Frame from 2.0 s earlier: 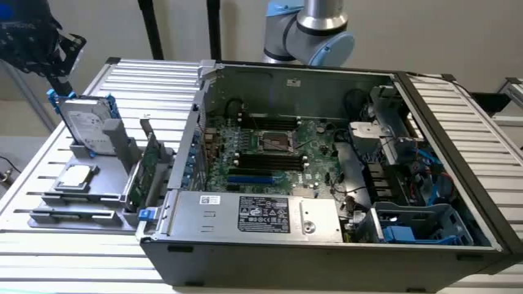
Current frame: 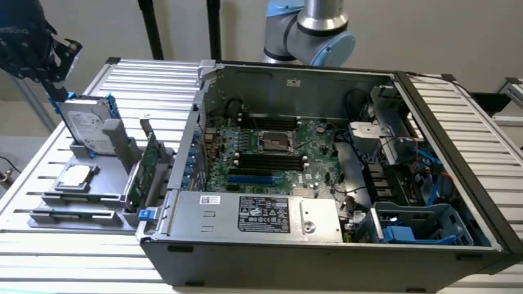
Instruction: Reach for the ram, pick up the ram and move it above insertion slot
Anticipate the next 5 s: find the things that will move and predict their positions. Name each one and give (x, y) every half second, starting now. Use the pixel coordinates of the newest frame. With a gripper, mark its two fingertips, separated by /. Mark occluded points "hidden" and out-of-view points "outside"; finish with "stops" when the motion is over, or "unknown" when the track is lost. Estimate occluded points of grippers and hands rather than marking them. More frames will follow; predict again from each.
gripper: (65, 97)/(65, 97) (59, 105)/(58, 105) (52, 113)/(52, 113) (47, 121)/(47, 121) (42, 129)/(42, 129) (38, 137)/(38, 137) (33, 145)/(33, 145) (32, 148)/(32, 148) stops

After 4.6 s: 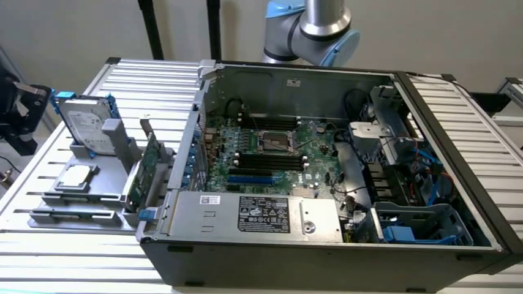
gripper: (32, 149)/(32, 149) (32, 150)/(32, 150) (32, 150)/(32, 150) (32, 151)/(32, 151) (32, 152)/(32, 152) (33, 154)/(33, 154) (33, 156)/(33, 156) (34, 157)/(34, 157) stops

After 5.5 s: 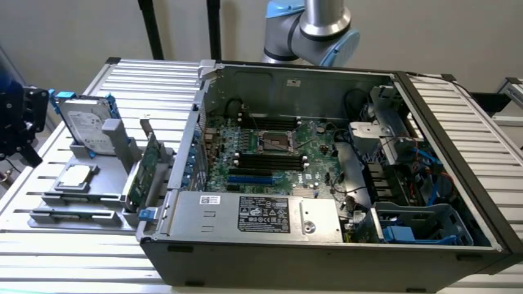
gripper: (35, 162)/(35, 162) (36, 164)/(36, 164) (37, 166)/(37, 166) (39, 168)/(38, 168) (40, 169)/(40, 169) (43, 166)/(42, 167) (48, 163)/(41, 174) (51, 167)/(44, 178) (53, 170)/(46, 181) stops

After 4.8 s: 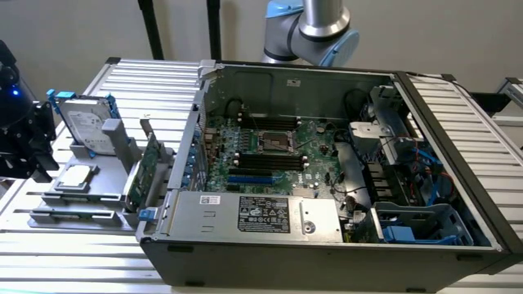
gripper: (53, 170)/(47, 181) (54, 171)/(47, 181) (54, 171)/(47, 182) (54, 171)/(48, 182) (56, 174)/(50, 185) (59, 178)/(53, 189) (62, 182)/(56, 193) (63, 186)/(57, 197) (65, 191)/(59, 202) (67, 195)/(62, 206) (69, 198)/(64, 209)

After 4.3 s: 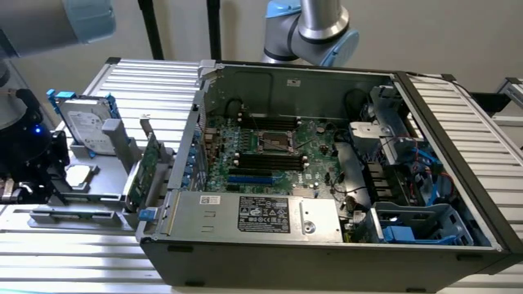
gripper: (66, 193)/(61, 204) (69, 197)/(63, 208) (70, 200)/(65, 211) (72, 203)/(67, 214) (73, 205)/(68, 216) (75, 207)/(70, 218) (76, 209)/(71, 219) (77, 210)/(73, 220) stops

